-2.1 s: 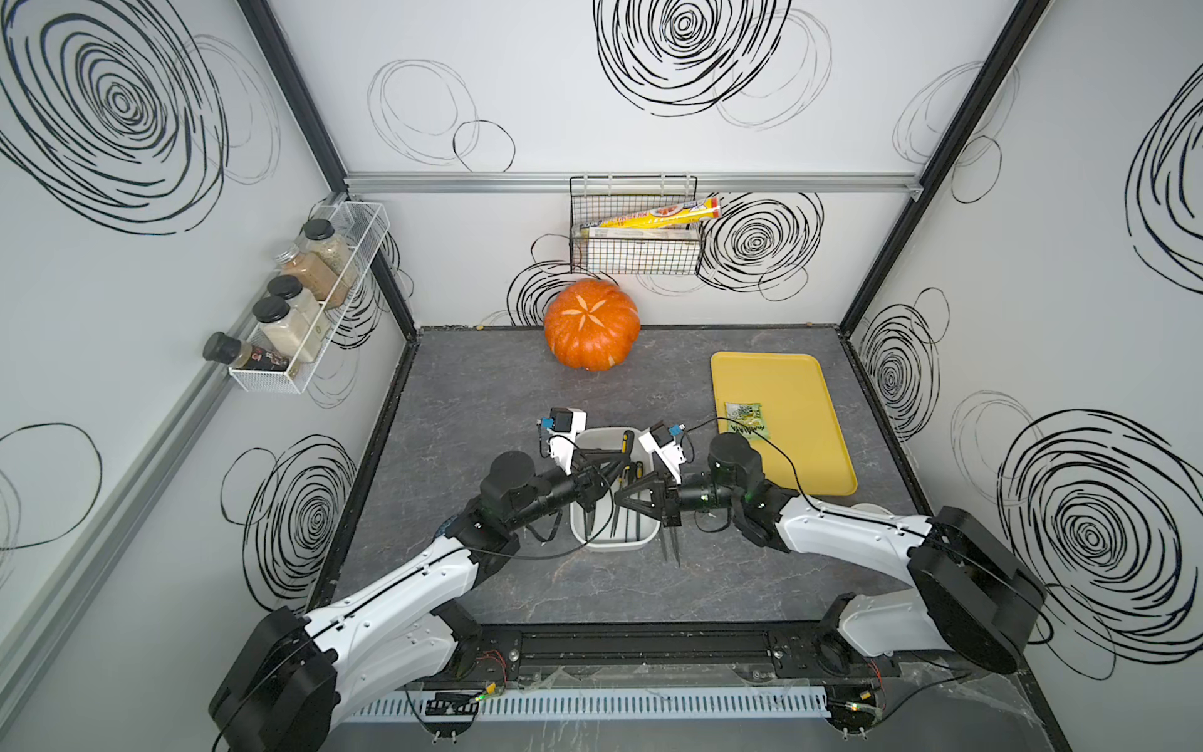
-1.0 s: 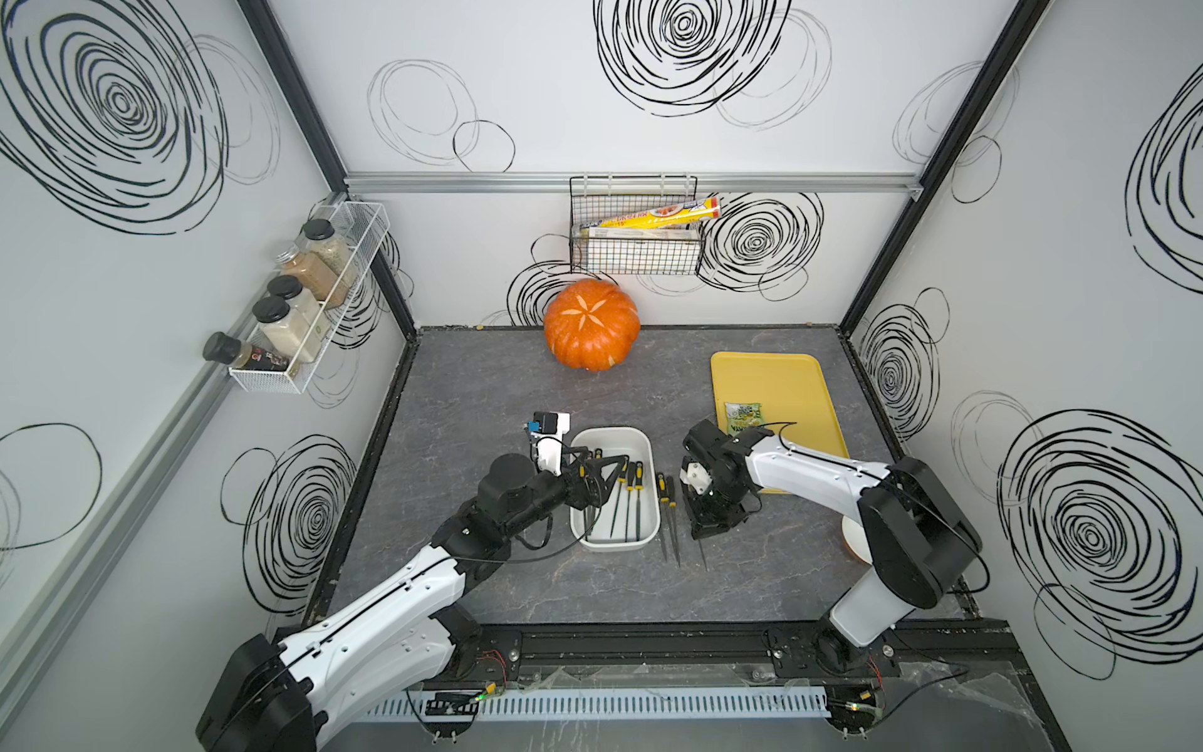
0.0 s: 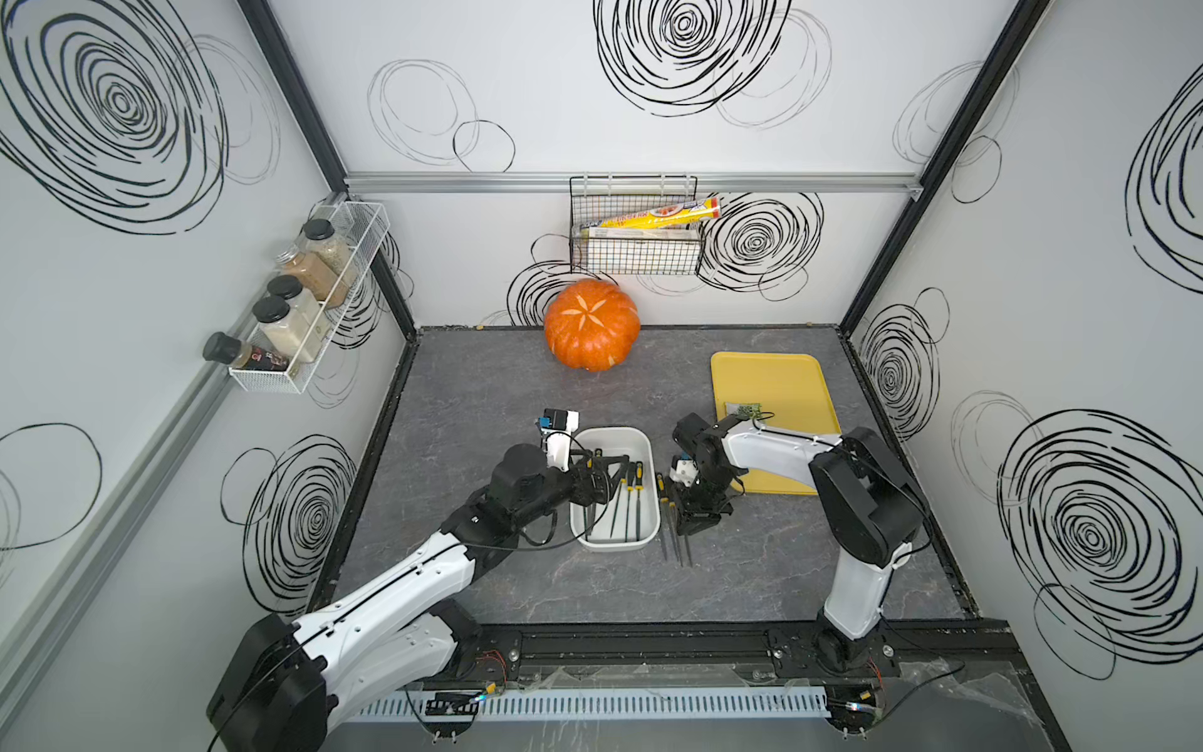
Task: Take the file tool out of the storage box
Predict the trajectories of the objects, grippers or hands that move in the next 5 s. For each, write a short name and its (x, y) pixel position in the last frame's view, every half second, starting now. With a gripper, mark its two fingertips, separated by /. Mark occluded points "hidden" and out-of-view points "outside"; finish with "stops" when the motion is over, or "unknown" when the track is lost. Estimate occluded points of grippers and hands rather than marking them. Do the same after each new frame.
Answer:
robot's left gripper: (592, 453)/(627, 461) (601, 462)/(627, 464) (609, 465)/(627, 468) (612, 459)/(626, 462) (608, 459)/(620, 462) (603, 461)/(619, 464) (608, 463)/(623, 465) (613, 463)/(619, 464) (616, 447)/(622, 448) (625, 444)/(630, 446) (628, 448)/(633, 450)
robot's right gripper: (680, 533)/(689, 533) (684, 509)/(695, 508) (688, 477)/(698, 475) (691, 472)/(701, 468) (694, 474)/(704, 470) (693, 476)/(703, 473) (693, 478)/(703, 474) (692, 479)/(702, 475) (670, 486)/(678, 481) (626, 489)/(630, 483) (615, 483)/(617, 480)

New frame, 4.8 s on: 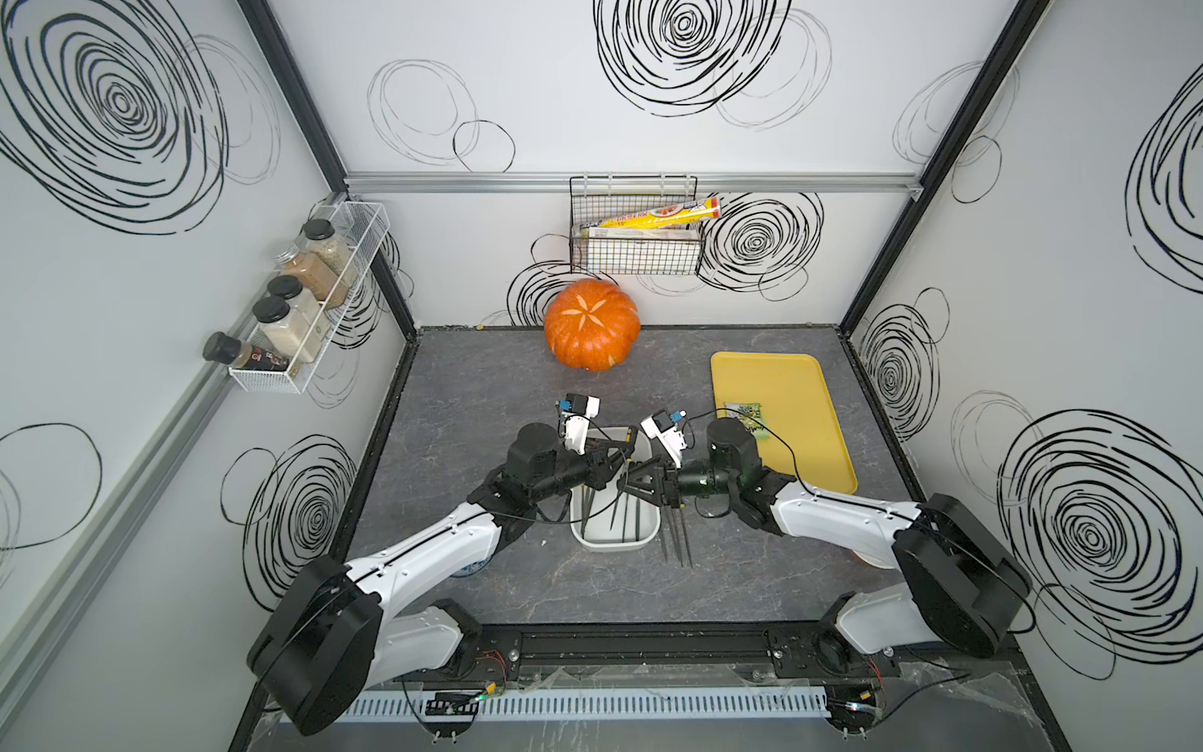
black and yellow handled file: (622, 476) (627, 476) (659, 479) (703, 513) (705, 523) (699, 521) stops
robot's left gripper: (628, 446)/(633, 448) (625, 446)/(630, 448) (601, 439)/(635, 447) (595, 441)/(630, 448) (591, 443)/(628, 449) (591, 444)/(627, 450) (591, 444)/(627, 450) (591, 445)/(627, 451) (578, 457)/(611, 461) (562, 464)/(590, 466) (563, 465)/(593, 467)
robot's right gripper: (618, 484)/(621, 479) (617, 480)/(617, 479) (641, 479)/(642, 478) (710, 520)/(712, 520) (702, 527)/(703, 527) (694, 522)/(696, 522) (692, 523)/(697, 523) (691, 521)/(700, 520) (668, 448)/(675, 446) (632, 468)/(639, 466) (624, 469)/(635, 465)

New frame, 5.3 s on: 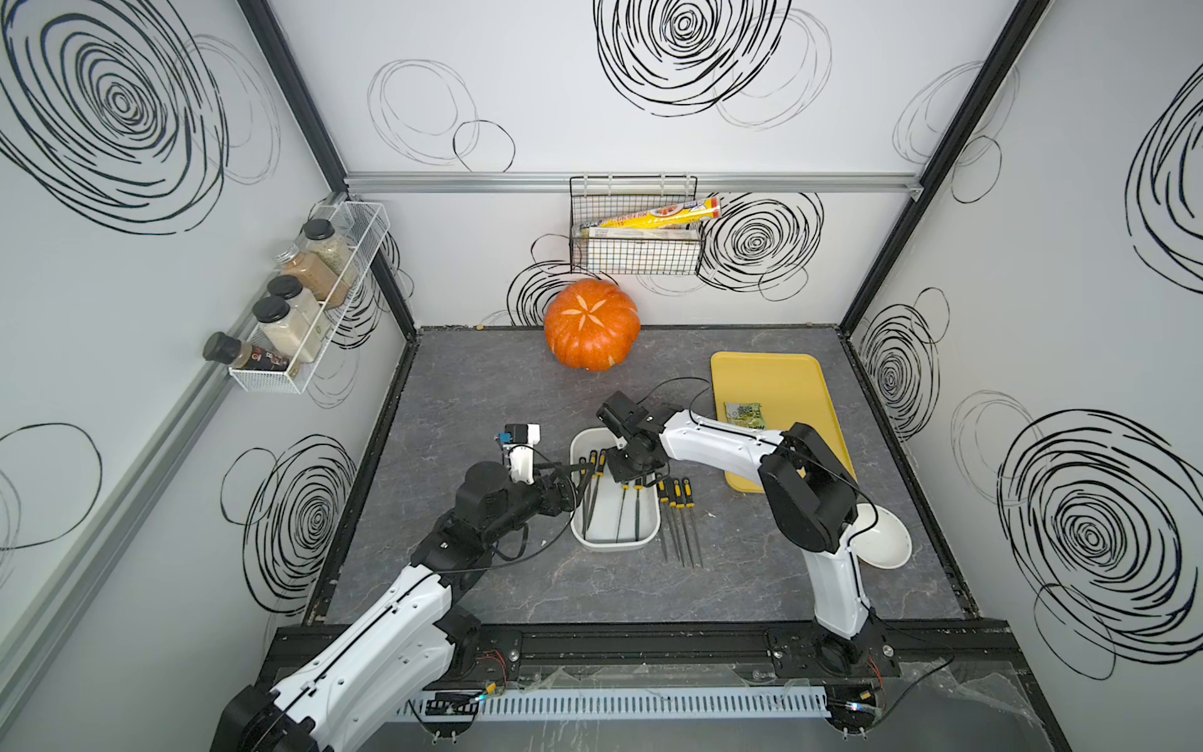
black and yellow handled file: (622, 500) (622, 500) (622, 500) (623, 496) (618, 487) (614, 466) (612, 446) (611, 441) (606, 451) (601, 461) hidden
robot's left gripper: (563, 465)/(593, 468) (563, 465)/(594, 468) (565, 468)/(596, 470) (565, 468)/(596, 471) (565, 466)/(596, 470) (572, 467)/(600, 475) (598, 486)/(621, 494) (605, 488)/(621, 495) (606, 486)/(617, 491) (612, 489)/(615, 491) (603, 494)/(605, 494)
robot's right gripper: (621, 472)/(631, 468) (623, 468)/(633, 464) (619, 475)/(631, 471) (617, 477)/(628, 473) (609, 470)/(615, 469) (597, 430)/(602, 429) (605, 418)/(608, 417) (606, 415)/(608, 414) (598, 429)/(600, 428) (597, 436)/(600, 435) (610, 424)/(623, 417)

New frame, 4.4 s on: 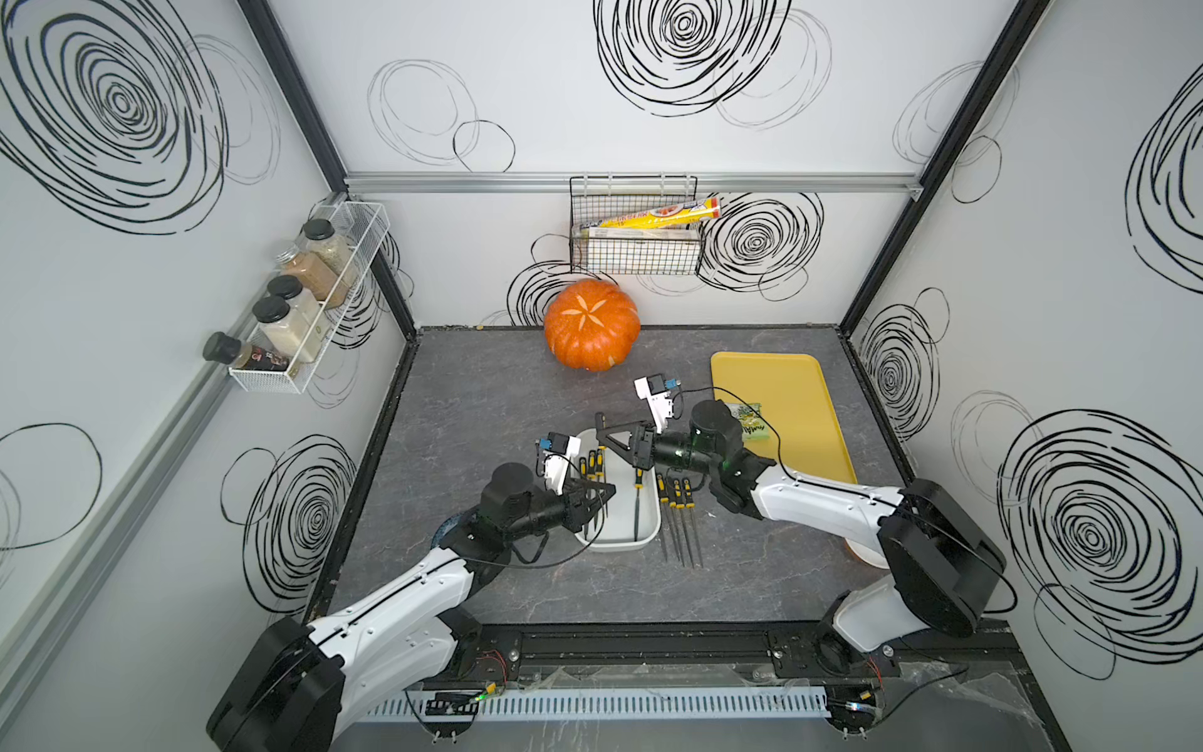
black and yellow handled file: (601, 461) hidden hidden hidden hidden (558, 517) stops
black and yellow handled file: (598, 489) (598, 489) (598, 489) (598, 489) (598, 489) (598, 489) (598, 489) (598, 489) (609, 486) (625, 482) (624, 478)
robot's left gripper: (612, 489)/(615, 489) (605, 488)/(607, 488) (567, 520)/(569, 520) (558, 538)/(561, 538) (558, 535)/(562, 535) (558, 534)/(566, 533) (550, 490)/(579, 487) (558, 482)/(589, 480) (563, 474)/(593, 474) (564, 474)/(595, 475) (570, 478)/(601, 480)
robot's right gripper: (597, 435)/(599, 434) (604, 435)/(615, 429) (643, 450)/(658, 441) (641, 457)/(654, 448) (632, 466)/(643, 458) (628, 472)/(638, 465) (597, 467)/(607, 462) (596, 463)/(606, 458) (607, 461)/(617, 456) stops

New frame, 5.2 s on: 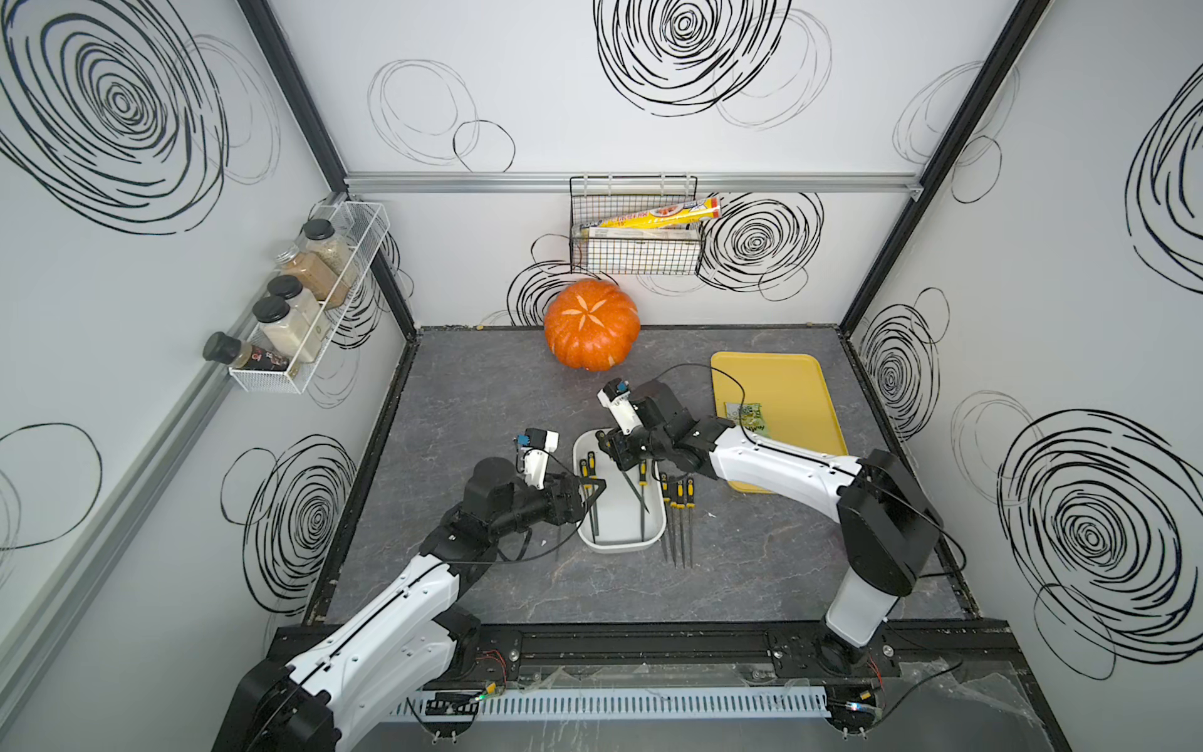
black and yellow handled file: (622, 472) (617, 464) (618, 466) (620, 471) (612, 464) hidden hidden (560, 511) stops
robot's left gripper: (581, 480)/(604, 484) (614, 501)/(634, 511) (623, 504)/(633, 508) (628, 507)/(629, 508) (624, 503)/(625, 503) (579, 515)/(581, 514) (552, 535)/(554, 535) (549, 543)/(552, 543) (549, 543)/(553, 543) (546, 539)/(560, 539) (547, 514)/(569, 512)
robot's right gripper: (601, 445)/(606, 442) (603, 438)/(606, 436) (608, 440)/(610, 439) (612, 444)/(615, 442) (623, 445)/(628, 439) (631, 423)/(642, 415) (637, 435)/(649, 428) (637, 439)/(649, 431) (635, 444)/(646, 436) (632, 447)/(643, 440) (618, 451)/(626, 446)

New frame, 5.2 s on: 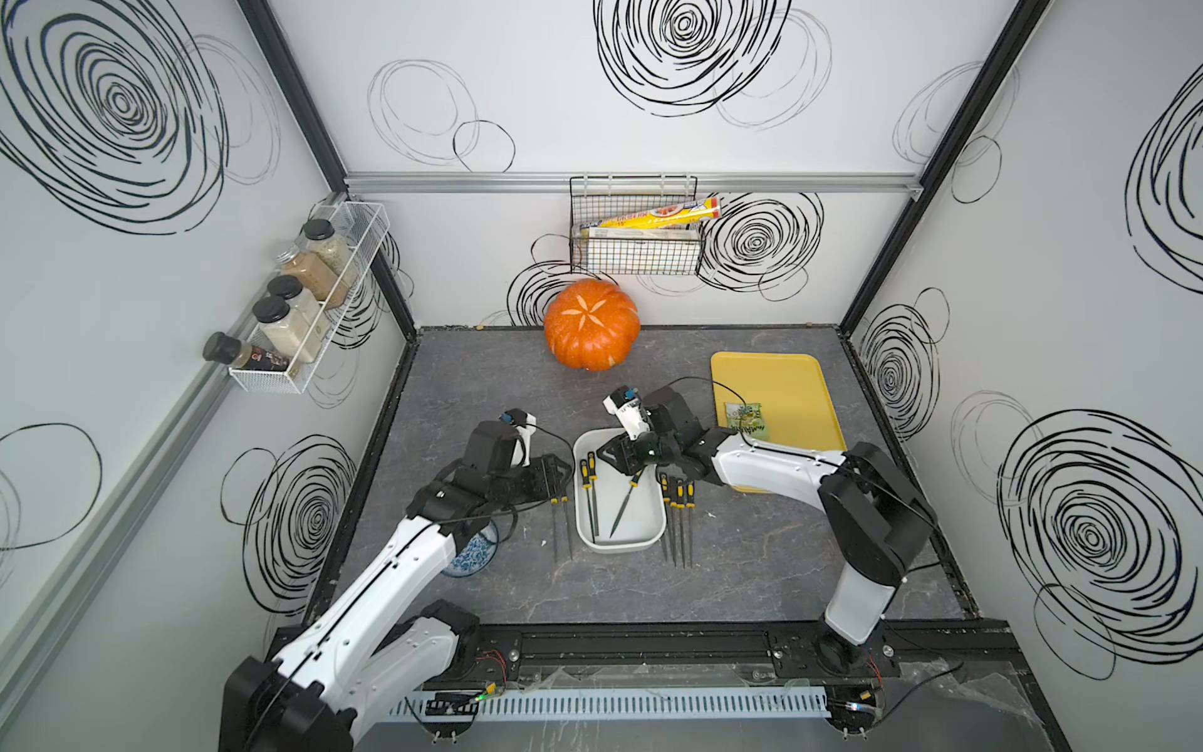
black and yellow handled file: (594, 493) (594, 493) (594, 493) (612, 486) (615, 480) (616, 475) stops
robot's left gripper: (549, 474)/(572, 470) (559, 473)/(576, 470) (561, 470)/(578, 468) (561, 470)/(579, 468) (562, 471)/(580, 470) (571, 475)/(587, 476) (587, 485)/(603, 488) (610, 496)/(624, 501) (624, 504)/(628, 506) stops
robot's right gripper: (599, 452)/(607, 448) (595, 466)/(605, 461) (588, 463)/(599, 458) (598, 460)/(608, 455) (598, 457)/(603, 455) (595, 446)/(600, 444) (586, 434)/(590, 432) (592, 430)/(595, 428) (600, 434)/(603, 431) (607, 435)/(613, 431) (614, 435)/(623, 426)

